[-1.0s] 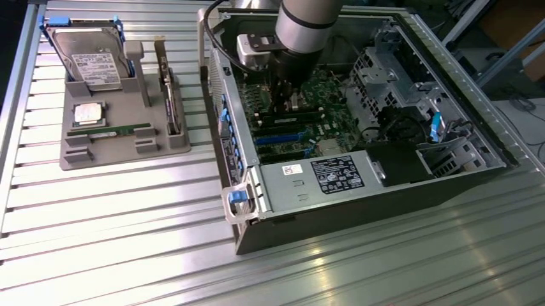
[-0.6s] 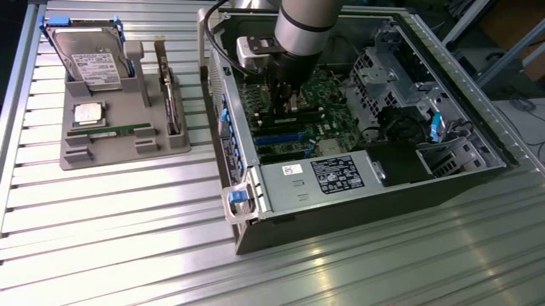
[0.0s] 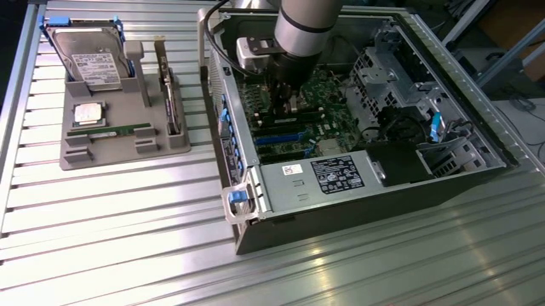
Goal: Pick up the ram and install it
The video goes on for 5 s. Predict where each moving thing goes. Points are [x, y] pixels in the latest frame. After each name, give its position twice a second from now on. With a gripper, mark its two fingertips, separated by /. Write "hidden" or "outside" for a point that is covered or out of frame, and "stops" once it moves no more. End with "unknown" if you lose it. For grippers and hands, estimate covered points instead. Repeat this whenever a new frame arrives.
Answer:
black robot gripper: [278, 115]/[278, 111] [278, 115]/[278, 112] [278, 115]/[278, 112] [277, 113]/[277, 109] [277, 110]/[277, 107] [280, 101]/[280, 97] [286, 97]/[286, 94] [295, 97]/[295, 94] [306, 96]/[306, 93] stops

